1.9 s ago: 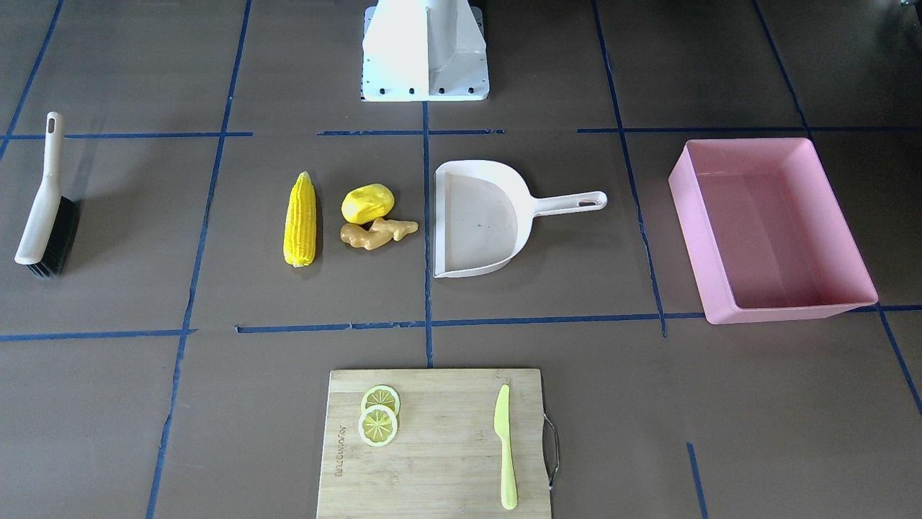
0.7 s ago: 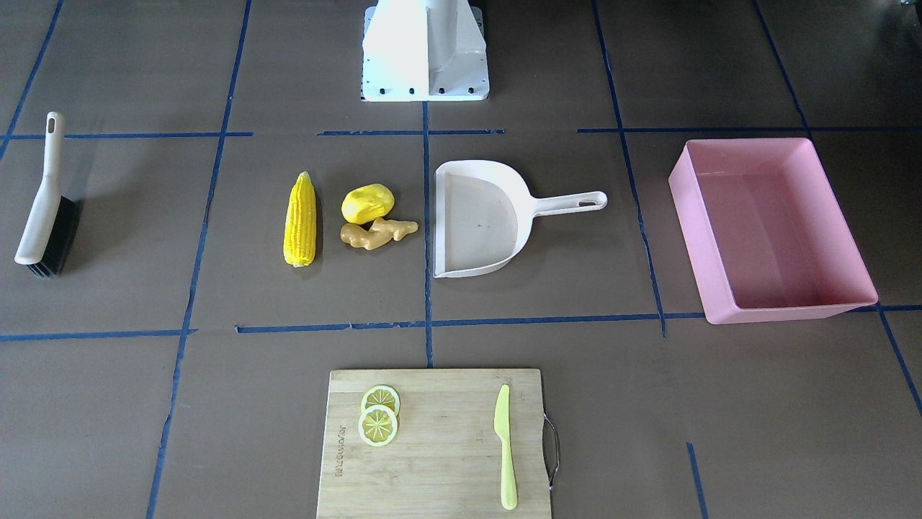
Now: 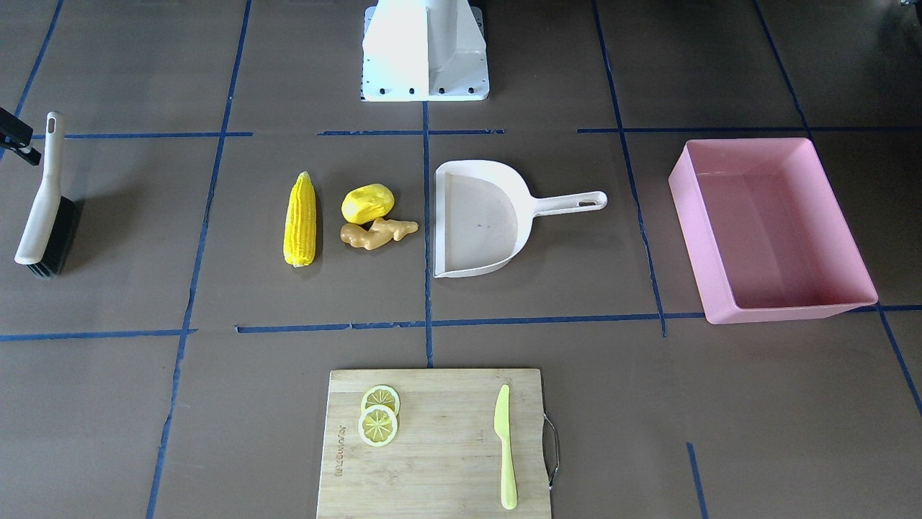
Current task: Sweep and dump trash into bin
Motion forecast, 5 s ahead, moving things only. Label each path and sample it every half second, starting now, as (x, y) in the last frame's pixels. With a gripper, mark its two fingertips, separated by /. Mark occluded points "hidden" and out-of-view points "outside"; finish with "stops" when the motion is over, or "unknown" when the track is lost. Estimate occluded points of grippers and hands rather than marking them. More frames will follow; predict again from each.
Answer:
robot's left gripper: outside outside outside outside outside outside outside/(869, 195) (772, 243)/(731, 199) (640, 236)/(614, 190) (581, 216)/(561, 171) (563, 220)/(547, 177)
robot's right gripper: (36, 162)/outside (75, 171)/(22, 176) (86, 171)/(36, 175) (86, 169)/(52, 172) (76, 172)/(61, 173) stops

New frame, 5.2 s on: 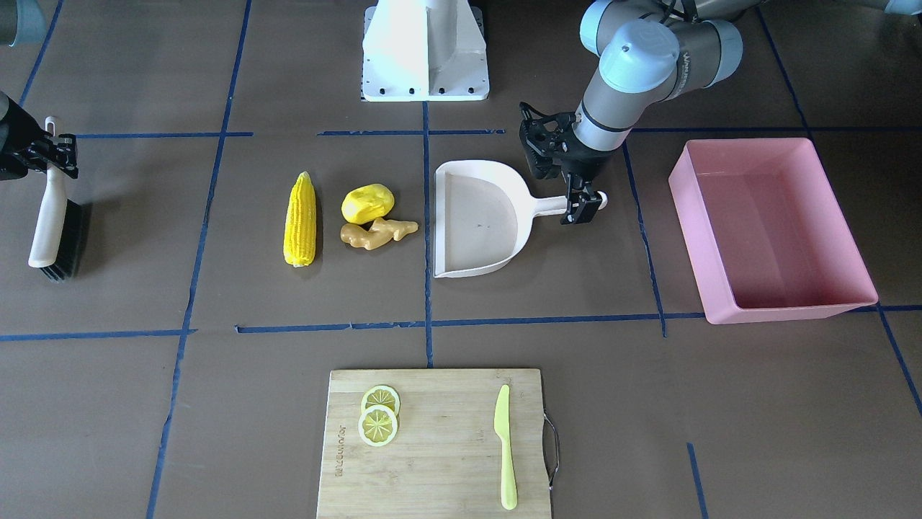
white brush with black bristles: (56, 215) (55, 215) (54, 214) (54, 214) (53, 213) (53, 213) (53, 213) (53, 213) (53, 213) (70, 213) (89, 212)
white dustpan: (494, 216) (494, 216) (494, 216) (494, 216) (494, 216) (492, 217) (497, 214) (506, 209) (515, 204) (506, 209) (496, 214)
robot's left gripper: (563, 221)/(548, 178) (553, 216)/(542, 175) (552, 232)/(541, 191) (548, 239)/(538, 201) (544, 235)/(537, 207) (541, 228)/(538, 215) (553, 228)/(549, 214) (575, 213)/(573, 199) (571, 211)/(570, 198) (552, 221)/(550, 207) (543, 224)/(542, 211)

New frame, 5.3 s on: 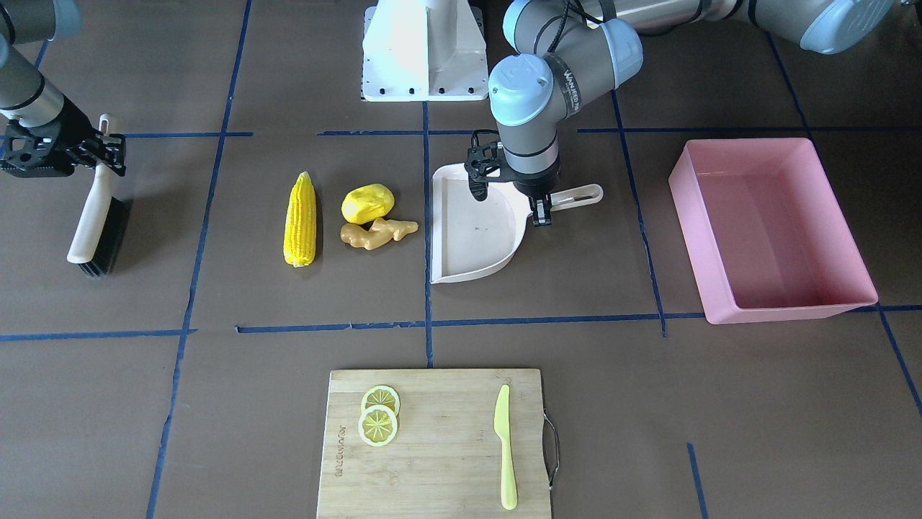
white brush with black bristles: (99, 212) (164, 207) (228, 202) (271, 195) (314, 189) (332, 183) (345, 177) (361, 171) (378, 165) (393, 160) (399, 157)
yellow corn cob: (300, 222) (300, 222) (301, 222) (319, 223) (337, 223) (352, 223) (366, 223) (379, 223) (391, 223) (399, 223) (404, 224)
yellow potato: (367, 203) (367, 203) (368, 203) (375, 203) (382, 203) (391, 202) (401, 200) (416, 199) (435, 200) (447, 201) (453, 202)
ginger root: (377, 234) (377, 234) (378, 234) (383, 235) (388, 236) (396, 241) (404, 247) (409, 251) (411, 253) stops
robot's right gripper: (127, 173)/(113, 173) (189, 165)/(176, 166) (251, 162)/(237, 163) (304, 151)/(291, 151) (336, 148)/(323, 147) (353, 145)/(339, 144) (363, 139)/(350, 139) (376, 134)/(363, 134) (392, 129)/(379, 129) (413, 122)/(400, 122) (423, 122)/(410, 123)

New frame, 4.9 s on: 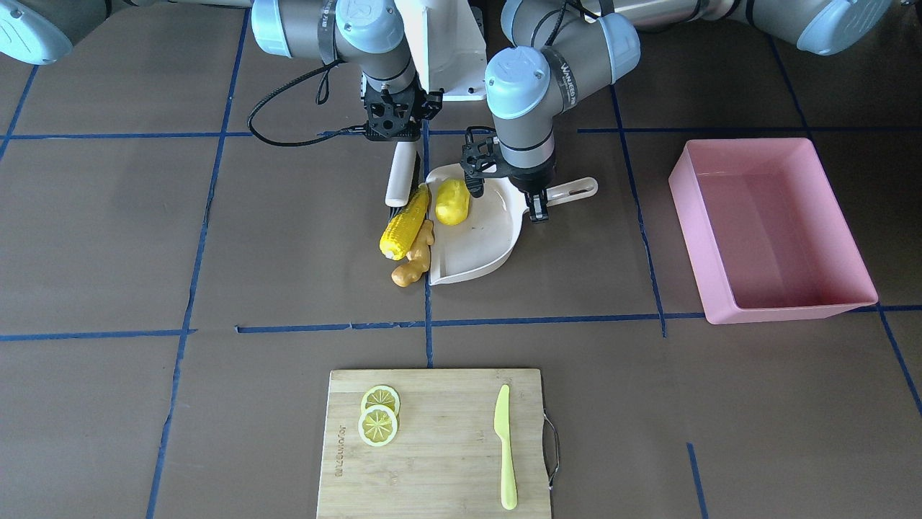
white brush with black bristles: (403, 156) (385, 162) (369, 177) (353, 193) (341, 208) (361, 210) (378, 204) (397, 200) (417, 198) (428, 196) (423, 192)
yellow corn cob: (405, 223) (400, 226) (392, 227) (384, 227) (378, 228) (389, 228) (406, 224) (425, 220) (447, 217) (460, 215) (459, 216)
yellow potato: (452, 202) (454, 202) (453, 201) (453, 201) (452, 200) (453, 201) (457, 201) (464, 197) (474, 192) stops
ginger root: (415, 255) (415, 256) (414, 257) (414, 257) (413, 257) (419, 256) (429, 254) (449, 248) (478, 239) (496, 234) (496, 234)
robot's right gripper: (422, 124)/(409, 124) (407, 125)/(394, 125) (381, 135)/(368, 135) (358, 154)/(344, 154) (354, 171)/(340, 171) (375, 173)/(362, 173) (390, 165)/(377, 166) (406, 162)/(393, 162) (430, 162)/(416, 162) (442, 158)/(429, 158) (442, 158)/(428, 158)

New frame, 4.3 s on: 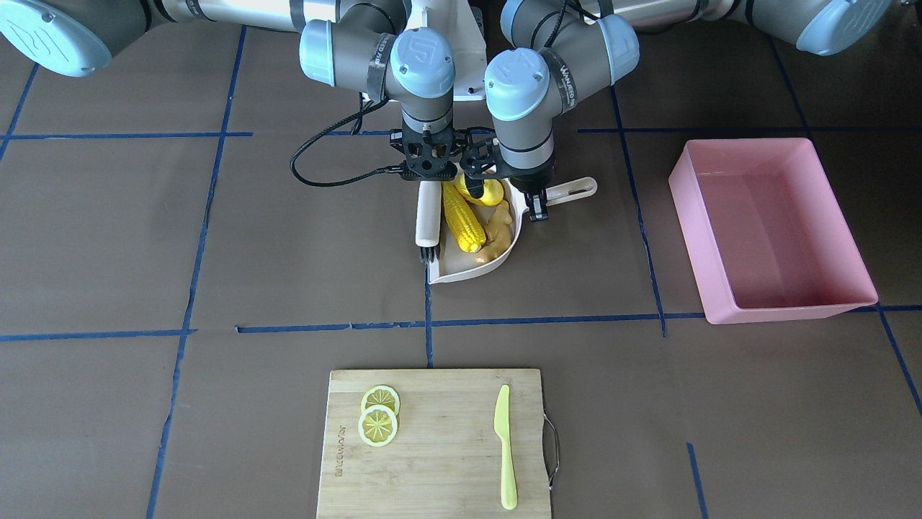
white brush with black bristles: (429, 198) (425, 193) (420, 189) (396, 189) (351, 195) (302, 217) (254, 238) (217, 250) (208, 241) stops
white dustpan: (484, 216) (484, 217) (484, 217) (482, 218) (479, 220) (489, 224) (499, 229) (525, 235) (585, 243) (665, 238) (756, 226)
yellow corn cob: (461, 215) (459, 215) (458, 216) (454, 216) (451, 215) (461, 218) (471, 221) (496, 226) (553, 235) (632, 230) (722, 217)
yellow potato: (480, 189) (479, 190) (479, 191) (476, 191) (472, 189) (480, 191) (488, 193) (512, 196) (567, 201) (645, 196) (736, 185)
ginger root: (496, 234) (496, 234) (496, 235) (494, 236) (492, 237) (505, 242) (517, 246) (545, 252) (606, 259) (687, 255) (778, 246)
robot's left gripper: (538, 220)/(536, 206) (538, 220)/(535, 206) (538, 220)/(536, 207) (536, 222)/(534, 209) (531, 222)/(528, 209) (519, 221)/(515, 208) (534, 228)/(529, 214) (579, 231)/(573, 217) (633, 234)/(624, 219) (729, 232)/(720, 216) (836, 221)/(828, 205)
robot's right gripper: (441, 159)/(428, 159) (443, 158)/(430, 158) (438, 154)/(424, 155) (420, 143)/(406, 144) (370, 149)/(355, 150) (304, 177)/(289, 179) (263, 201)/(248, 204) (230, 201)/(215, 202) (223, 190)/(207, 190) stops

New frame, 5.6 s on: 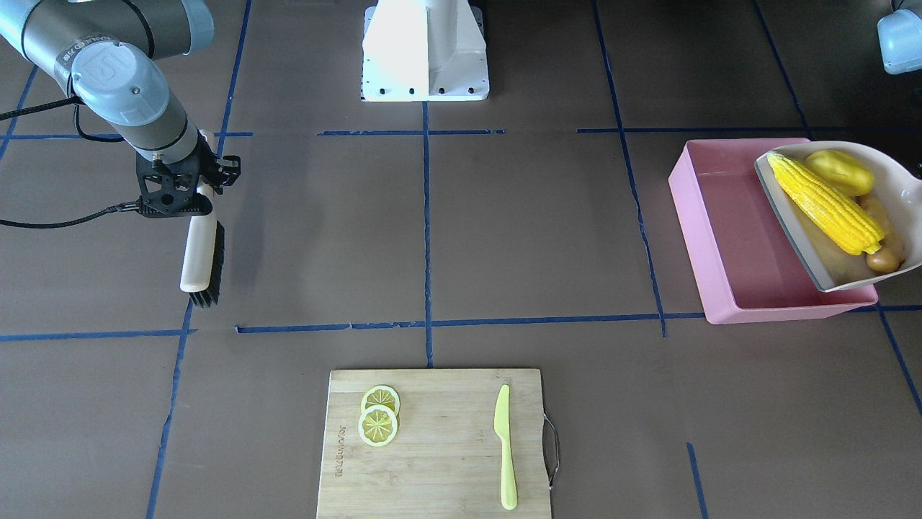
white dustpan: (860, 212) (866, 206) (876, 202) (895, 202) (878, 201) (858, 201) (804, 202) (697, 192) (589, 181) (551, 188) (520, 196)
yellow corn cob: (825, 203) (833, 200) (813, 214) (734, 262) (727, 263) stops
yellow potato: (840, 173) (857, 166) (842, 173) (763, 208) (741, 201) (723, 192) hidden hidden (713, 186) stops
ginger root: (882, 235) (895, 225) (874, 226) (786, 247) (768, 253) (754, 258) (746, 261) stops
robot's left gripper: (917, 216)/(907, 201) outside outside outside outside outside (885, 205)/(877, 189) (746, 200)/(740, 185) (645, 189)/(642, 175) (581, 181)/(579, 167) (546, 202)/(543, 188)

